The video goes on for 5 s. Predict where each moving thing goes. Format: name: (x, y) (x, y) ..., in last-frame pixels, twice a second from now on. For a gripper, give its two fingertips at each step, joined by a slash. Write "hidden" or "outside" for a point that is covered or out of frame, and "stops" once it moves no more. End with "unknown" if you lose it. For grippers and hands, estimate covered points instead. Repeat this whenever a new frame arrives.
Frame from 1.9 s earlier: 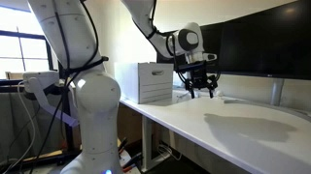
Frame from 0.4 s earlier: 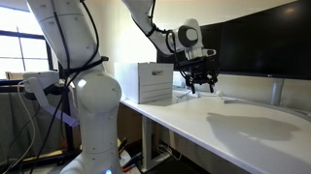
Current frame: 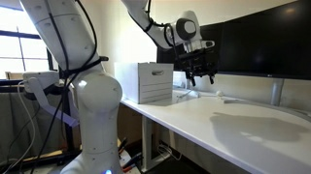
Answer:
gripper: (212, 84)/(195, 86) (206, 73)/(190, 76) (199, 58)/(182, 63) (193, 48)/(178, 54) (186, 47)/(173, 52) (180, 47)/(168, 52) (171, 48)/(160, 51) (163, 52)/(153, 55) (157, 57)/(148, 59) (155, 62)/(146, 63) (155, 63)/(147, 64)

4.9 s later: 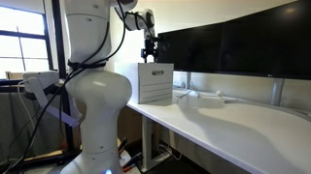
small white box: (154, 68) (154, 68) (154, 68) (154, 68) (154, 68) (154, 67) (155, 65) (158, 59) (161, 52) (164, 46) (166, 45)
gripper: (155, 63)/(146, 64) (156, 63)/(147, 64) (156, 64)/(148, 64) (157, 67)/(149, 67) (155, 69)/(150, 69) (155, 69)/(150, 68) (156, 65)/(150, 65) (159, 58)/(153, 58) (164, 51)/(157, 52) (169, 44)/(162, 45) (170, 43)/(162, 44)

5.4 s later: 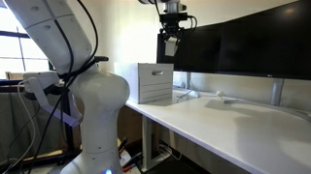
small white box: (172, 47) (177, 55) (182, 63) (186, 75) (188, 89) (188, 90) (186, 89) (184, 89) (184, 90) (194, 97) (210, 106)
gripper: (177, 46)/(168, 46) (183, 54)/(174, 53) (189, 63)/(179, 60) (193, 77)/(183, 73) (196, 92)/(186, 86) (195, 93)/(187, 86) (194, 92)/(186, 85) (189, 93)/(182, 85) (188, 93)/(182, 85) (197, 101)/(188, 94) (216, 107)/(203, 104)

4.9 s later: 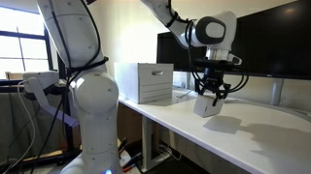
small white box: (209, 106) (219, 109) (222, 109) (224, 109) (224, 110) stops
gripper: (213, 107)/(201, 103) (225, 108)/(211, 108) (228, 108)/(214, 108) (229, 108)/(216, 108) (229, 109)/(216, 109) stops

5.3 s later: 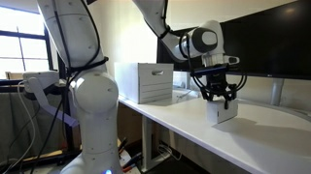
small white box: (222, 111) (221, 114) (220, 116) stops
gripper: (227, 110)/(214, 109) (231, 108)/(210, 107) (230, 108)/(209, 107) (227, 110)/(207, 108) (227, 110)/(207, 108) (227, 117)/(207, 114) (239, 123)/(212, 120) (230, 89)/(207, 93) (209, 77)/(193, 81) (203, 64)/(189, 68) (193, 54)/(180, 59)

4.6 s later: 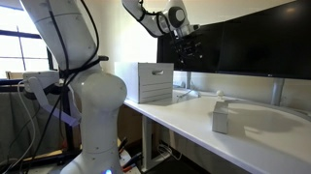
gripper: (200, 62)/(186, 66) (192, 53)/(178, 57) (180, 48)/(166, 52) (178, 39)/(164, 43) (177, 43)/(164, 47) (171, 50)/(159, 52) (161, 54)/(150, 55) (151, 56)/(141, 57) (146, 58)/(136, 59) (145, 61)/(135, 61) (145, 63)/(136, 63)

